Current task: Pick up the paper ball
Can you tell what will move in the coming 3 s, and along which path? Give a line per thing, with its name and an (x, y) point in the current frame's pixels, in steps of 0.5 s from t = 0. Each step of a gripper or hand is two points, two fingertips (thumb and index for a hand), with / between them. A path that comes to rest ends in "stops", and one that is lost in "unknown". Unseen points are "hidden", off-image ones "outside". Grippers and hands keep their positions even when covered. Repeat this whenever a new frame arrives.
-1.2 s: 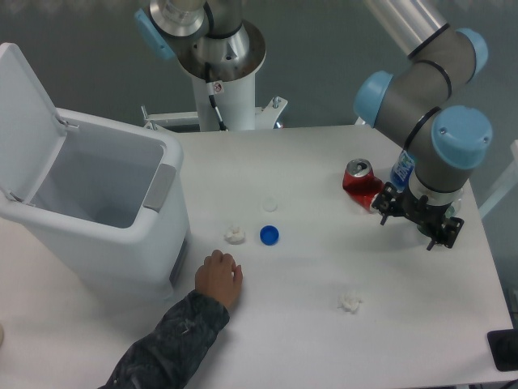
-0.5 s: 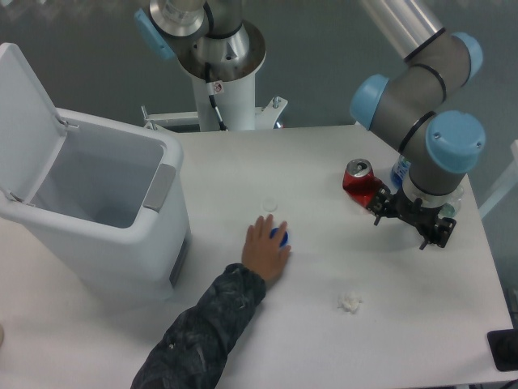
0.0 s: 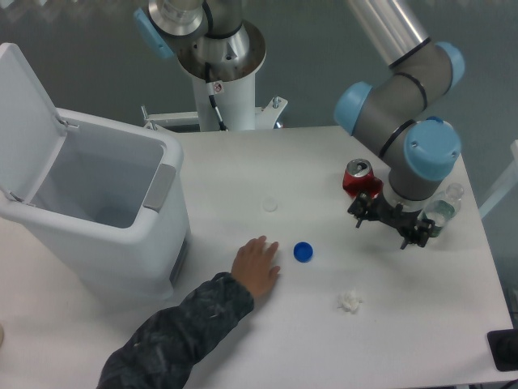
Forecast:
white crumpled paper ball: (350, 302) (350, 302) (350, 302) (350, 302) (351, 304) (354, 305) (360, 297)
human hand: (278, 267)/(276, 242) (255, 282)/(248, 282) outside outside outside outside outside
gripper: (401, 243)/(360, 224) (391, 252)/(349, 234) (382, 288)/(347, 277) (375, 296)/(344, 286) (368, 302)/(344, 293) (359, 299)/(355, 297) (367, 289)/(363, 288)

